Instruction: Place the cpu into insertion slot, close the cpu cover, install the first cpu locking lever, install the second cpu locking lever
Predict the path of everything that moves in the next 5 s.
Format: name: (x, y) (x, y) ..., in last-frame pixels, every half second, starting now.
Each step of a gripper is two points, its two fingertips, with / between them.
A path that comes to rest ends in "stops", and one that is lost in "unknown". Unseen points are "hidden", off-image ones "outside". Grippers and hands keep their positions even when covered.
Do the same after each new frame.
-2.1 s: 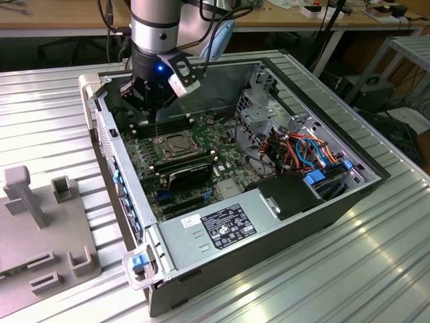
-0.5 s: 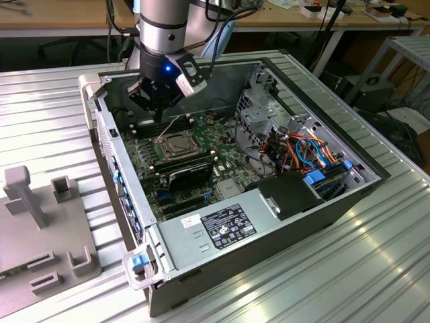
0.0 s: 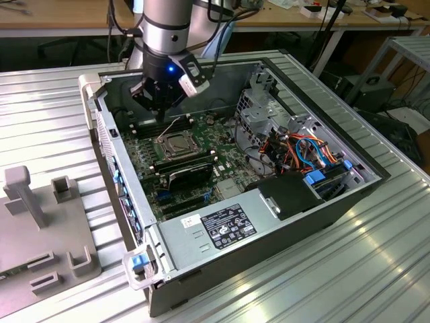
gripper: (160, 120)/(160, 120) (164, 122)/(164, 122) (168, 122)/(168, 122) (169, 122)/(168, 122) (169, 123)/(169, 123) (170, 124)/(170, 124) (170, 125)/(170, 125) (172, 126)/(172, 126) stops

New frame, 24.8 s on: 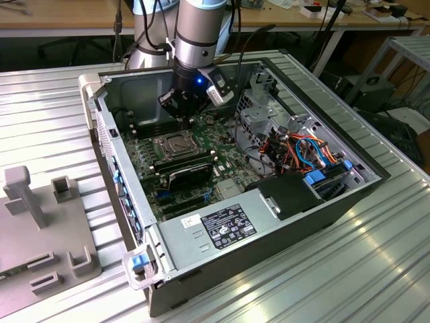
gripper: (184, 126)/(183, 126) (184, 126)/(183, 126) (185, 128)/(184, 128) (186, 130)/(186, 130) (187, 132)/(187, 132) (188, 132)/(188, 132) (189, 131)/(189, 131) (191, 133)/(191, 133) (193, 137)/(193, 137) (195, 141)/(195, 141) (196, 143)/(196, 143)

